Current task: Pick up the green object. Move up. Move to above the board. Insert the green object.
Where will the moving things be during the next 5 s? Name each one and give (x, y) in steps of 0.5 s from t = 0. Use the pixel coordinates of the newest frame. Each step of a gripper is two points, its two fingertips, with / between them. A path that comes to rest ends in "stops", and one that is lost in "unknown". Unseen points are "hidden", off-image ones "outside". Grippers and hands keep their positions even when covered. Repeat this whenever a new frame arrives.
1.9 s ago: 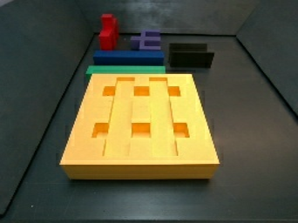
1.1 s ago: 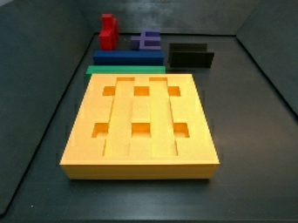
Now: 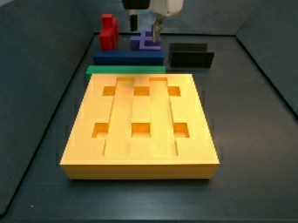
green rectangular bar: (126, 74) (126, 74) (126, 74) (126, 74) (126, 74) (126, 74) (126, 73) (125, 72) (125, 71) (124, 69) (124, 68)
robot gripper: (134, 31)/(156, 42) (136, 37)/(149, 54) (134, 50)/(135, 71) (130, 56)/(129, 77) (125, 58)/(122, 80) (122, 61)/(119, 83) (121, 64)/(119, 81) (120, 67)/(118, 78) (119, 67)/(118, 76) (119, 65)/(117, 74) (118, 64)/(117, 73)

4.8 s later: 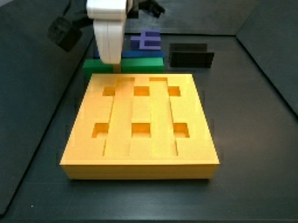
green rectangular bar: (124, 68) hidden hidden hidden hidden hidden hidden hidden (116, 30) (109, 68) (108, 93)
robot gripper: (118, 64)/(117, 73) outside outside outside outside outside outside outside (104, 23)/(138, 23) (98, 62)/(127, 63) (95, 86)/(123, 88)

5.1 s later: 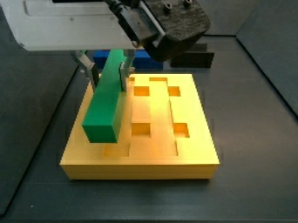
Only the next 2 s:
green rectangular bar: (109, 97) (111, 106) (112, 109) (114, 112) (116, 114)
robot gripper: (96, 90)/(123, 92) (99, 101)/(124, 102) (100, 104)/(125, 105) (102, 106)/(127, 107) (104, 108)/(129, 109)

